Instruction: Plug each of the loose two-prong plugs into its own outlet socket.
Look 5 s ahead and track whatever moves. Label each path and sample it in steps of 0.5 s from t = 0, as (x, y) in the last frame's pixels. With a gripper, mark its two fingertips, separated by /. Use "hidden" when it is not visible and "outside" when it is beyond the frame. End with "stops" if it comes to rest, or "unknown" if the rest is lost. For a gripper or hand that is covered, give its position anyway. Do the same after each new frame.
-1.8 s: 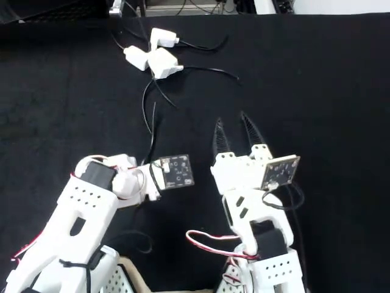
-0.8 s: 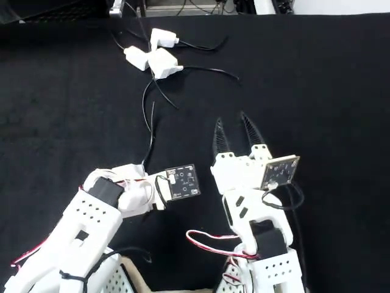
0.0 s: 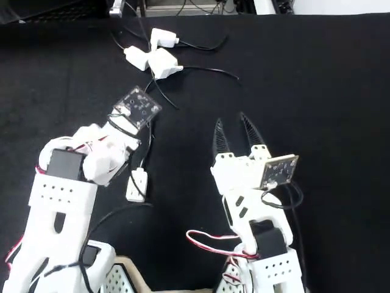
white outlet socket with black cord: (137, 185) (137, 185) (137, 185) (137, 185) hidden hidden hidden (152, 186) (154, 187) (191, 171) (191, 171)
left gripper: (120, 147)/(129, 153) (109, 140)/(121, 140) (58, 172)/(68, 172) (48, 178)/(58, 177) (38, 184)/(48, 181) (27, 184)/(36, 180) (20, 185)/(29, 180) stops
right gripper: (219, 118)/(241, 112) (207, 125)/(230, 118) (151, 170)/(166, 153) (140, 176)/(156, 158) (127, 190)/(140, 167) (128, 192)/(147, 173) (135, 191)/(156, 178) (143, 188)/(162, 178) (145, 189)/(163, 179) (182, 173)/(200, 165) (178, 167)/(199, 157)

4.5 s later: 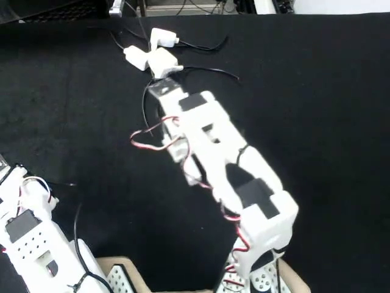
left gripper: (20, 185)/(29, 180) (22, 185)/(31, 180) (24, 184)/(33, 180) (36, 180)/(45, 176) (88, 162)/(99, 161) (143, 172)/(152, 178) (182, 175)/(189, 183) (188, 169)/(195, 177) (188, 171)/(196, 178) (191, 175)/(199, 183) (190, 176)/(198, 183)
right gripper: (182, 173)/(200, 165) (178, 167)/(199, 157) (174, 160)/(199, 150) (185, 153)/(214, 144) (258, 145)/(289, 145) (274, 169)/(304, 173) (276, 177)/(305, 183) stops

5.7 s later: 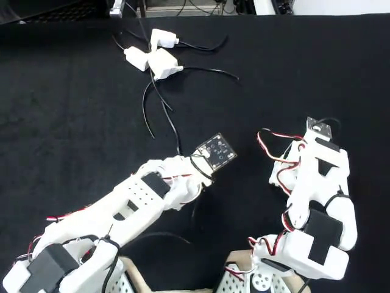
white outlet socket with black cord: hidden hidden (190, 172) (190, 172) (190, 172) (190, 172) hidden hidden (174, 179) (175, 171) (163, 147)
white two-prong plug with black cord: hidden hidden (193, 178) (193, 178) (193, 178) (189, 180) (170, 187) (160, 189) (160, 190) (161, 183) (157, 143)
left gripper: (188, 176)/(197, 183) (187, 175)/(205, 185) (171, 141)/(197, 152) (110, 136)/(138, 139) (74, 155)/(101, 153) (71, 167)/(97, 162) stops
right gripper: (277, 177)/(306, 183) (277, 177)/(306, 183) (277, 177)/(306, 183) (269, 181)/(299, 183) (241, 187)/(270, 181) (206, 191)/(230, 176) (182, 189)/(203, 172) (171, 186)/(188, 172) (167, 183)/(184, 172) (167, 172)/(184, 163) (161, 133)/(178, 125)

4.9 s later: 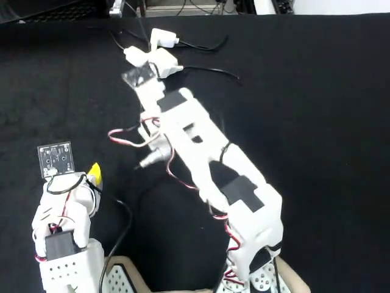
white outlet socket with black cord: (163, 147) hidden (190, 79) stops
white two-prong plug with black cord: (151, 159) (181, 82) (177, 88) stops
left gripper: (70, 167)/(96, 162) (69, 166)/(96, 162) (73, 165)/(99, 161) (77, 163)/(103, 159) (83, 166)/(110, 161) (77, 166)/(98, 161) (75, 165)/(95, 160) (74, 165)/(83, 163) (77, 174)/(83, 172) (84, 194)/(90, 193) (78, 200)/(84, 199)
right gripper: (155, 148)/(172, 139) (183, 74)/(201, 70) (181, 76)/(202, 70) (210, 52)/(233, 48) (273, 13)/(308, 11) (297, 33)/(352, 31) (281, 105)/(336, 103) (255, 155)/(302, 151) (240, 157)/(270, 155) (242, 183)/(257, 181) (243, 199)/(252, 197)

